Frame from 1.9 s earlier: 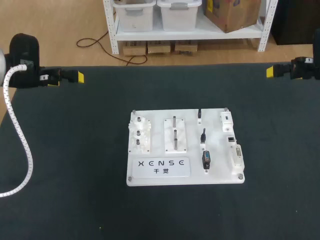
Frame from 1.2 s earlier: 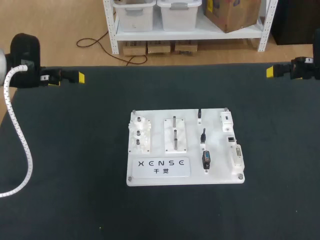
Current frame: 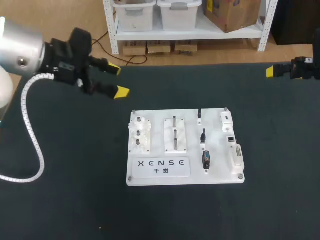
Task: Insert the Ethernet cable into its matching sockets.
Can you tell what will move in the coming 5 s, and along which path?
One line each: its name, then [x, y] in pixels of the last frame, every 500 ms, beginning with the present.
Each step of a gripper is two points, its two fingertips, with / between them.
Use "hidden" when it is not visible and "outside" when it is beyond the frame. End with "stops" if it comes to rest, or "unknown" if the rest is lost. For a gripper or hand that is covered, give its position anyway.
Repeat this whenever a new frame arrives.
robot's left gripper: [119, 72]/[127, 92] [144, 87]/[143, 111] [156, 102]/[155, 128] [158, 106]/[160, 131] stops
robot's right gripper: [269, 74]/[291, 76] [268, 74]/[291, 76] [268, 74]/[291, 76] [269, 74]/[291, 76] [268, 74]/[290, 75] [241, 74]/[264, 74] [214, 89]/[241, 90] [201, 104]/[230, 104] [195, 121]/[226, 120] [193, 135]/[224, 133] [189, 138]/[219, 134]

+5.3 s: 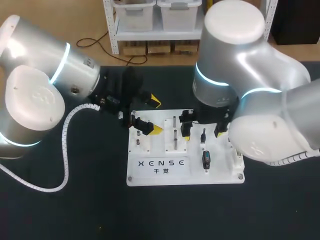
black Ethernet cable plug: [203, 136] [203, 136] [204, 136] [206, 129] [215, 126] [229, 127] [231, 129] [233, 130] stops
robot's right gripper: [189, 139]/[217, 135] [197, 139]/[210, 138] [201, 138]/[206, 138] [202, 134]/[206, 133] [213, 125]/[218, 125] [226, 129]/[231, 128] [232, 131]/[236, 131] stops

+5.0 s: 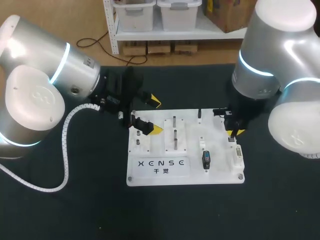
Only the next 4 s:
robot's right gripper: [232, 133]/[236, 133] [231, 134]/[236, 133] [232, 134]/[236, 133] [231, 135]/[235, 135] [231, 137]/[236, 137] [230, 138]/[235, 138] [229, 138]/[234, 137] [219, 127]/[242, 125] [217, 111]/[247, 109]

